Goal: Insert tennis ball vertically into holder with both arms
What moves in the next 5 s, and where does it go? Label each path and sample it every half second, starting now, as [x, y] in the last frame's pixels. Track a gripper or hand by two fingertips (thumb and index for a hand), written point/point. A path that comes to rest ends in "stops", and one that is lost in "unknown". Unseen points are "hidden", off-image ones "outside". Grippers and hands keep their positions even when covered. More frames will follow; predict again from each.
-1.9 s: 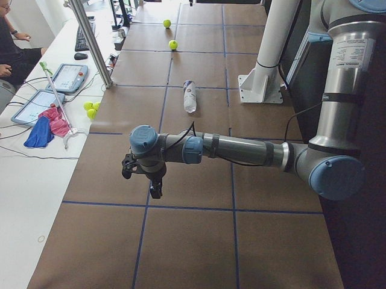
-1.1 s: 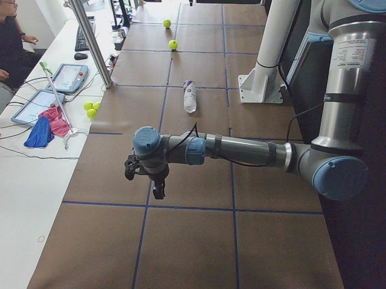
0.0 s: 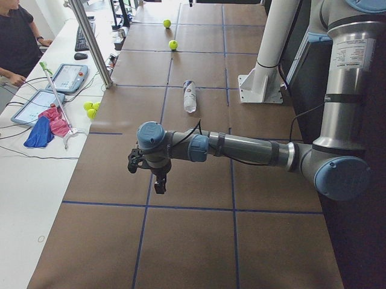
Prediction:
hand on the left: [24, 78]/[25, 83] [39, 62]/[43, 64] outside outside outside outside outside outside outside outside outside
hand on the right: [48, 45]/[52, 43] [41, 54]/[44, 54] outside outside outside outside outside outside outside outside outside
robot's left gripper: [164, 191]/[167, 170] [164, 184]/[168, 165] [163, 154]/[171, 138] [163, 121]/[174, 109] [169, 98]/[182, 90] [176, 85]/[189, 80] [177, 78]/[191, 76] [177, 77]/[191, 76] [178, 77]/[192, 77] [182, 81]/[196, 82] [184, 84]/[197, 86]

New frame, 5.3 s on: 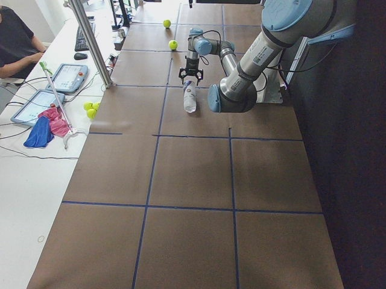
clear tennis ball can: [190, 96] [190, 96] [189, 93] [188, 88] [186, 83] [183, 78] [180, 72] [180, 69] [181, 66] stops
hand on the left: [42, 55]/[46, 54] [68, 52]/[74, 55] [79, 51]/[86, 55] stops
robot's left gripper: [183, 85]/[197, 86] [184, 88]/[197, 89] [184, 89]/[196, 91] [183, 91]/[193, 92] [181, 79]/[189, 80] [173, 64]/[181, 64] [169, 61]/[177, 59] [171, 61]/[179, 58] [173, 57]/[181, 54] stops
robot's right gripper: [191, 9]/[191, 5] [191, 9]/[191, 5] [191, 9]/[191, 5] [191, 9]/[191, 5] [191, 9]/[191, 5] [191, 9]/[190, 5] [190, 8]/[189, 4] [185, 10]/[182, 6] [176, 19]/[175, 14] [170, 32]/[170, 27] [172, 42]/[172, 36]

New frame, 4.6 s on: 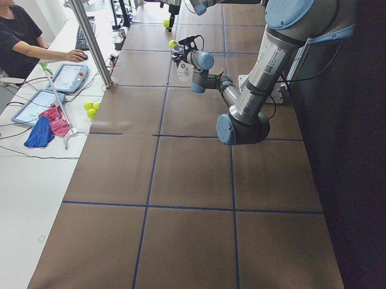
yellow tennis ball: [173, 45] [173, 45] [173, 45] [173, 45] [173, 45] [173, 44] [171, 42] [172, 40] [179, 37] [186, 35] [187, 38]
hand on the left: [79, 52]/[86, 56] [79, 52]/[86, 56] [79, 52]/[86, 56] [79, 52]/[86, 56] [79, 52]/[86, 56] [79, 52]/[86, 56] [79, 52]/[86, 56] [78, 51]/[85, 55] [77, 49]/[82, 52] [75, 47]/[80, 50] outside
robot's left gripper: [173, 56]/[181, 53] [173, 57]/[181, 53] [173, 57]/[181, 53] [173, 57]/[181, 53] [173, 56]/[181, 53] [173, 56]/[181, 53] [173, 57]/[181, 53] [175, 57]/[182, 54] [177, 59]/[185, 56] [178, 62]/[185, 59] [178, 63]/[186, 59]
robot's right gripper: [170, 33]/[170, 28] [172, 43]/[172, 36] [174, 47]/[174, 40] [175, 48]/[174, 41] [173, 48]/[173, 41] [174, 49]/[174, 42] [174, 49]/[173, 44] [170, 42]/[170, 38] [177, 32]/[177, 30] [186, 35]/[187, 35] [187, 48]/[188, 47]

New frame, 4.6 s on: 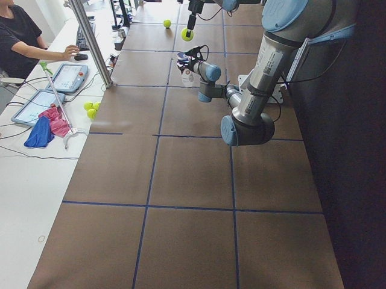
clear tennis ball can: [186, 69] [186, 70] [187, 71] [188, 71] [188, 71] [189, 71] [190, 71] [191, 71] [192, 71] [194, 72] [195, 73]
yellow tennis ball: [187, 34] [187, 39] [186, 43] [186, 48] [186, 51] [186, 54] [188, 60] [190, 70] [193, 81] [195, 83] [195, 85]
robot's left gripper: [178, 62]/[185, 59] [178, 63]/[186, 59] [179, 65]/[187, 61] [179, 65]/[189, 60] [180, 64]/[189, 59] [181, 64]/[190, 59] [181, 64]/[191, 59] [181, 64]/[191, 59] [184, 65]/[193, 59] [187, 65]/[197, 61] [187, 66]/[198, 61]
robot's right gripper: [187, 37]/[188, 37] [187, 49]/[188, 47] [186, 51]/[188, 49] [186, 51]/[187, 49] [185, 52]/[187, 50] [184, 54]/[186, 51] [185, 54]/[188, 50] [183, 48]/[185, 43] [171, 33]/[170, 26] [170, 29]/[167, 21] [165, 24]/[162, 16]

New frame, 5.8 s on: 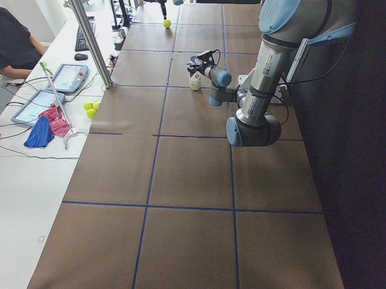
yellow tennis ball: [167, 23] [167, 23] [167, 23] [167, 23] [168, 23] [171, 23] [174, 23] [178, 27] [185, 39] [192, 51] [194, 63]
robot's right gripper: [165, 20]/[164, 15] [167, 22]/[165, 16] [168, 25]/[166, 19] [168, 26]/[166, 19] [168, 27]/[165, 20] [168, 28]/[166, 23] [165, 24]/[163, 20] [181, 32]/[182, 29] [191, 47]/[193, 44] [192, 56]/[193, 53] [191, 58]/[193, 53]

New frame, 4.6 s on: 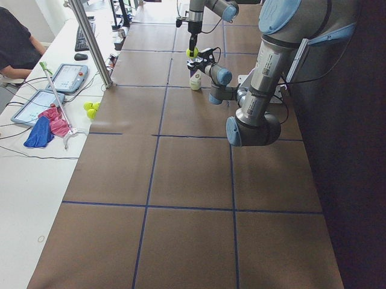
yellow tennis ball: [192, 52] [194, 64] [195, 76] [195, 77] [195, 77] [195, 77] hidden hidden [195, 77] stops
robot's left gripper: [188, 62]/[199, 57] [188, 62]/[199, 57] [188, 62]/[199, 57] [187, 59]/[199, 53] [187, 50]/[199, 43] [179, 53]/[190, 46] [165, 69]/[175, 61] [155, 86]/[164, 78] [144, 116]/[153, 106] [135, 154]/[144, 140] [132, 192]/[143, 175]
robot's right gripper: [192, 57]/[193, 53] [192, 58]/[193, 53] [193, 55]/[195, 50] [185, 45]/[188, 40] [176, 33]/[178, 28] [168, 24]/[169, 19] [164, 19]/[164, 13] [164, 13]/[163, 7] [165, 9]/[163, 3] [167, 9]/[165, 4] [170, 6]/[168, 2]

